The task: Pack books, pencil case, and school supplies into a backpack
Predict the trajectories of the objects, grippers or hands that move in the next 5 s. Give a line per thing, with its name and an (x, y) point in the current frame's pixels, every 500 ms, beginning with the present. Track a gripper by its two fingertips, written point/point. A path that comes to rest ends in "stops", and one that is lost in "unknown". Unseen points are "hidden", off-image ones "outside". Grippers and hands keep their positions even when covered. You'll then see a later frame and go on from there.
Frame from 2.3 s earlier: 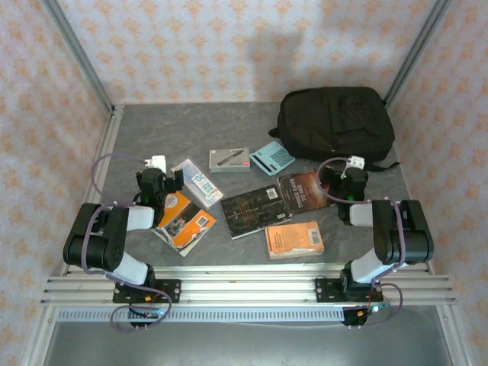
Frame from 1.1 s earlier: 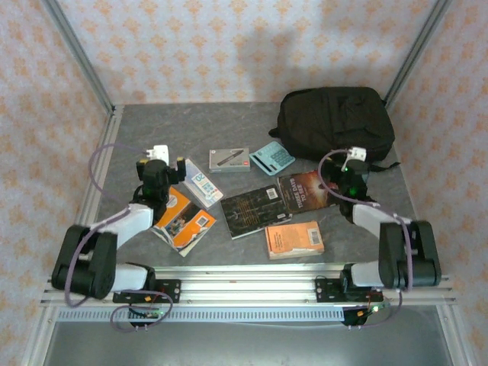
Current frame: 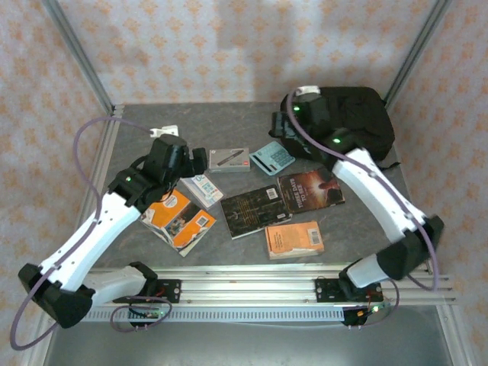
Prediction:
black backpack: (335, 124) (335, 124) (333, 130) (331, 136) (329, 142) (303, 165) stops
robot's left gripper: (170, 159)/(202, 157) (161, 166)/(191, 160) (162, 167)/(192, 160) (159, 166)/(190, 159) (155, 165)/(186, 158) (149, 164)/(180, 156) (180, 167)/(207, 166) (230, 170)/(255, 176) (248, 187)/(270, 194) (278, 189)/(296, 194) (303, 204)/(313, 208)
robot's right gripper: (272, 122)/(302, 114) (275, 122)/(297, 114) (277, 130)/(277, 130) (295, 106)/(295, 106) (289, 138)/(289, 138) (234, 181)/(249, 176) (296, 160)/(311, 167) (319, 191)/(331, 206) (312, 198)/(312, 198) (314, 195)/(314, 195) (312, 194)/(312, 194)

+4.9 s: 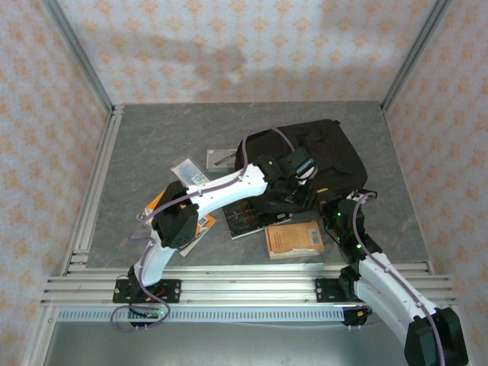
robot's left gripper: (302, 203)/(313, 207) (308, 204)/(308, 204) (299, 199)/(299, 199) (297, 197)/(297, 197) (282, 187)/(288, 188) (288, 194)/(299, 196) (291, 206)/(302, 207) (291, 209)/(300, 210) (296, 209)/(296, 209) (284, 198)/(284, 198) (273, 196)/(273, 196)
robot's right gripper: (312, 193)/(312, 193) (311, 194)/(311, 194) (310, 194)/(310, 194) (310, 194)/(310, 194) (305, 203)/(305, 203) (305, 207)/(305, 207) (305, 207)/(305, 207) (305, 207)/(305, 207) (306, 207)/(306, 207) (308, 202)/(308, 202) (308, 199)/(308, 199)

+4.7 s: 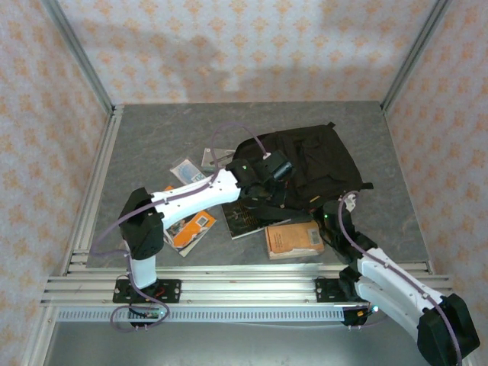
black backpack: (297, 172) (297, 169) (301, 165) (300, 159) (302, 164) (305, 169) (307, 169) stops
robot's left gripper: (281, 199)/(281, 199) (267, 194)/(267, 194) (252, 185)/(252, 185) (266, 176)/(266, 176) (285, 194)/(285, 194) (284, 203)/(284, 203) (273, 201)/(273, 201) (259, 192)/(259, 192) (263, 193)/(263, 193) (290, 203)/(290, 203) (295, 203)/(295, 203)
robot's right gripper: (308, 202)/(308, 202) (308, 197)/(308, 197) (313, 189)/(313, 189) (314, 170)/(332, 186) (310, 185)/(322, 203) (306, 209)/(306, 209) (308, 209)/(308, 210) (311, 205)/(311, 205) (316, 190)/(316, 190) (325, 168)/(344, 179) (313, 191)/(326, 210)

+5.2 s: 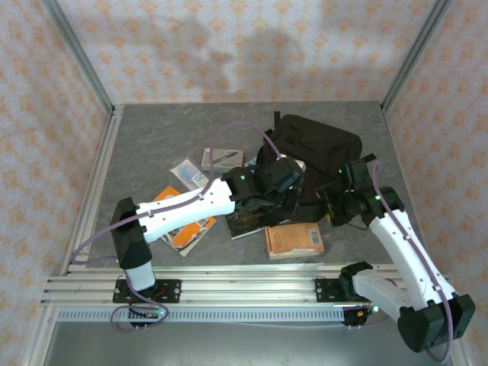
robot's left gripper: (297, 203)/(297, 203) (289, 207)/(289, 207) (270, 200)/(270, 200) (268, 197)/(268, 197) (295, 195)/(295, 195) (305, 198)/(305, 198) (308, 204)/(308, 204) (302, 202)/(302, 202) (284, 196)/(284, 196) (275, 185)/(275, 185) (302, 191)/(317, 201)
robot's right gripper: (311, 198)/(320, 214) (315, 212)/(315, 212) (320, 213)/(320, 213) (323, 200)/(325, 201) (325, 170)/(344, 181) (333, 184)/(344, 200) (315, 195)/(321, 210) (318, 209)/(318, 209) (319, 208)/(319, 208) (324, 210)/(324, 210) (320, 205)/(320, 205)

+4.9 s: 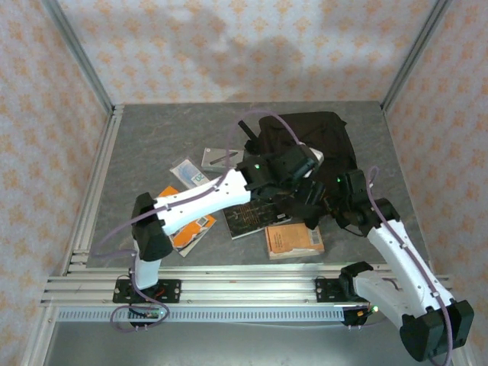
robot's left gripper: (302, 186)/(318, 195) (299, 192)/(313, 203) (301, 195)/(312, 203) (301, 206)/(301, 206) (295, 208)/(295, 208) (296, 200)/(309, 208) (297, 212)/(300, 214) (298, 202)/(298, 202) (294, 191)/(294, 191) stops
robot's right gripper: (321, 205)/(321, 205) (319, 204)/(319, 204) (319, 204)/(319, 204) (314, 211)/(314, 211) (313, 214)/(313, 214) (311, 214)/(311, 214) (311, 212)/(311, 212) (311, 208)/(311, 208) (312, 197)/(312, 197) stops

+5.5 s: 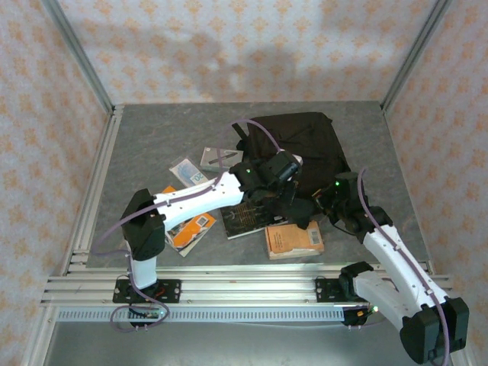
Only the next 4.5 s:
black backpack: (299, 163) (297, 160) (296, 154) (296, 152) (298, 157) (298, 157) (300, 156) (305, 154) (306, 148) (307, 153)
robot's left gripper: (293, 193)/(293, 193) (288, 189)/(288, 189) (281, 171)/(281, 171) (287, 170)/(287, 170) (300, 181)/(300, 181) (298, 183)/(298, 183) (280, 173)/(280, 173) (274, 160)/(274, 160) (287, 137)/(287, 137) (286, 134)/(300, 136)
robot's right gripper: (310, 198)/(310, 198) (313, 195)/(313, 195) (319, 183)/(319, 183) (319, 169)/(331, 180) (306, 180)/(313, 194) (311, 191)/(311, 191) (312, 191)/(312, 191) (314, 189)/(314, 189) (312, 186)/(312, 186) (291, 192)/(291, 192)

